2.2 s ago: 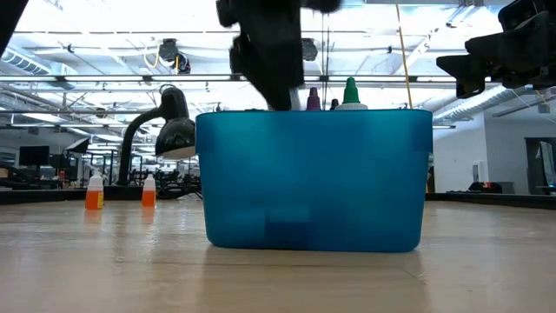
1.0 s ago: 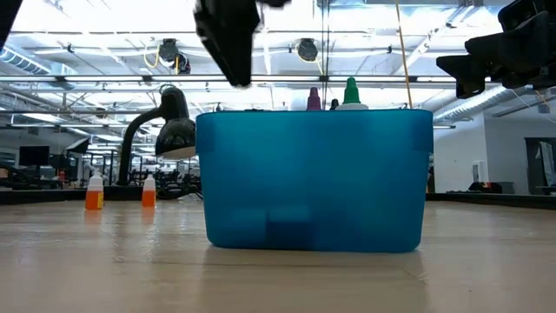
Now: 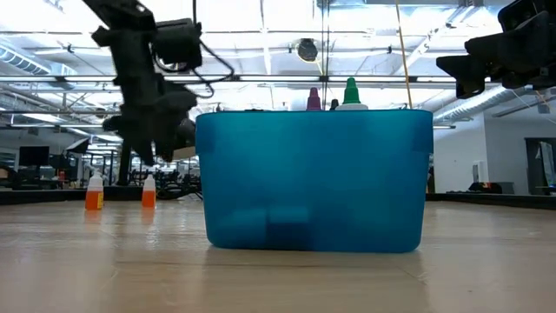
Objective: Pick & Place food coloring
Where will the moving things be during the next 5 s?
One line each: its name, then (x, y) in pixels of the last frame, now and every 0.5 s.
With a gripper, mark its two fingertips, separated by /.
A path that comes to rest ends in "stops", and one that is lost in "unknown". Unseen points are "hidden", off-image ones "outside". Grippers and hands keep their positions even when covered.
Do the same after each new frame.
small orange food coloring bottle: (149, 191) (149, 191) (149, 191) (149, 191) (149, 191) (157, 185) (173, 160) (237, 65) (277, 116) hidden hidden
green-capped bottle: (351, 156) (351, 156) (351, 156) (351, 156) (351, 156) (351, 156) (351, 156) (351, 156) (351, 156) (349, 157) (339, 157)
robot's left gripper: (156, 169)/(174, 164) (154, 183)/(172, 178) (149, 187)/(167, 183) (147, 190)/(165, 187) (146, 200)/(164, 198) (153, 199)/(163, 198) (178, 175)/(183, 173) (250, 40)/(254, 31) (287, 137)/(292, 134) (280, 170)/(285, 168) (277, 197)/(283, 195)

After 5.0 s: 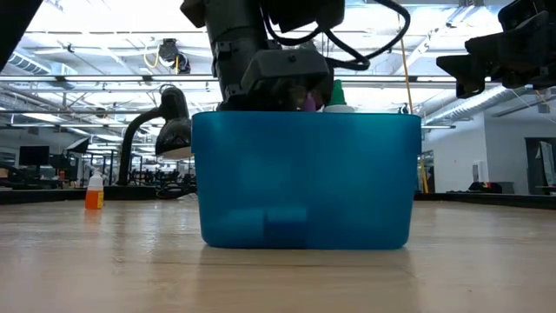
small orange food coloring bottle: (95, 191) (95, 191) (95, 191) (95, 191) (95, 191) (95, 191) (109, 180) (124, 168) hidden hidden hidden
green-capped bottle: (338, 157) (334, 157) (331, 157) (331, 157) (331, 157) (331, 157) (331, 157) (331, 157) (331, 157) (331, 157) (325, 158)
purple-capped bottle: (308, 159) (305, 160) (302, 160) (302, 160) (302, 160) (302, 160) (302, 160) (302, 160) (302, 160) (302, 160) (296, 160)
robot's left gripper: (277, 197)/(282, 196) (276, 186)/(296, 177) (229, 95)/(244, 79) (116, 68)/(129, 65) (93, 136)/(108, 135) (89, 189)/(107, 189) (91, 192)/(104, 192) (109, 183)/(113, 183) (231, 38)/(234, 31) (251, 147)/(254, 144) (244, 177)/(247, 176)

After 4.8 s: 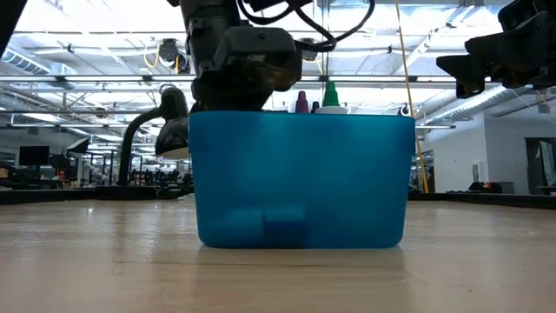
green-capped bottle: (331, 157) (315, 158) stops
purple-capped bottle: (302, 160) (286, 160) stops
robot's left gripper: (248, 171)/(252, 169) (243, 190)/(247, 189) (237, 150)/(254, 126) outside (234, 21)/outside (235, 89)/(228, 71) (238, 101)/(234, 94) (216, 69)/(203, 55) (207, 71)/(194, 55) stops
robot's right gripper: (461, 52)/(438, 66) (461, 52)/(438, 66) (461, 52)/(438, 66) (461, 53)/(438, 67) (461, 51)/(438, 65) (445, 22)/(430, 44) (347, 32)/(346, 49) (241, 115)/(247, 126) (226, 166)/(229, 179) (254, 167)/(258, 171) (277, 181)/(281, 180)

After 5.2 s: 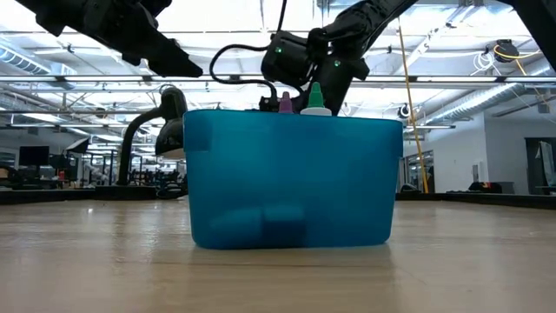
robot's left gripper: (206, 73)/(194, 58) (206, 73)/(194, 56) (206, 73)/(194, 56) (206, 73)/(194, 56) (206, 74)/(194, 56) (212, 82)/(201, 67) (214, 78)/(204, 61) (214, 78)/(204, 61) (215, 77)/(205, 61) (213, 81)/(204, 61) (221, 99)/(219, 87)
robot's right gripper: (278, 183)/(282, 182) (289, 200)/(291, 198) (269, 189)/(271, 188) (258, 181)/(266, 177) (266, 180)/(273, 174) (246, 172)/(254, 171) (249, 174)/(255, 170) (243, 193)/(247, 188) (243, 195)/(247, 191) (240, 191)/(243, 187) (254, 143)/(256, 139)

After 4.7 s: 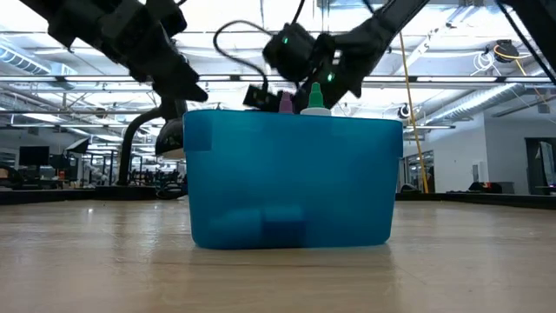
blue food coloring bottle: hidden (250, 105) (249, 99) (248, 95) (245, 93) (233, 81) (218, 77) (222, 95) (217, 125) (216, 127) hidden
robot's left gripper: (212, 98)/(204, 78) (220, 100)/(219, 90) (245, 95)/(247, 86) (243, 103)/(243, 95) (248, 91)/(245, 83) (244, 84)/(242, 79) (221, 59)/(220, 52) (226, 89)/(224, 82) (220, 116)/(219, 111) (221, 123)/(220, 117) (219, 157)/(218, 153)
robot's right gripper: (241, 171)/(244, 166) (269, 137)/(271, 134) (273, 103)/(274, 102) (270, 98)/(271, 97) (269, 97)/(271, 96) (267, 93)/(268, 92) (299, 133)/(300, 120) (332, 115)/(337, 99) (347, 86)/(352, 79) stops

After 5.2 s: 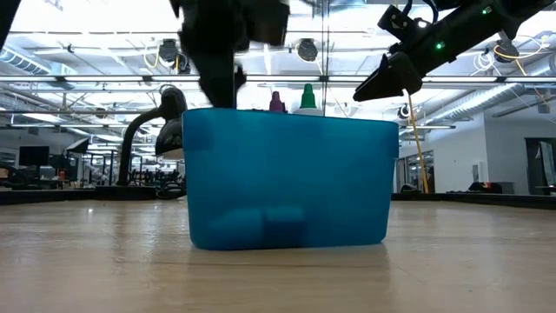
robot's left gripper: (230, 136)/(228, 120) (251, 51)/(241, 29) (154, 74)/(141, 52) (141, 91)/(127, 69) stops
robot's right gripper: (349, 85)/(354, 79) (361, 86)/(369, 80) (410, 41)/(410, 49) (432, 47)/(423, 63) (437, 72)/(423, 90) (445, 71)/(426, 91) stops

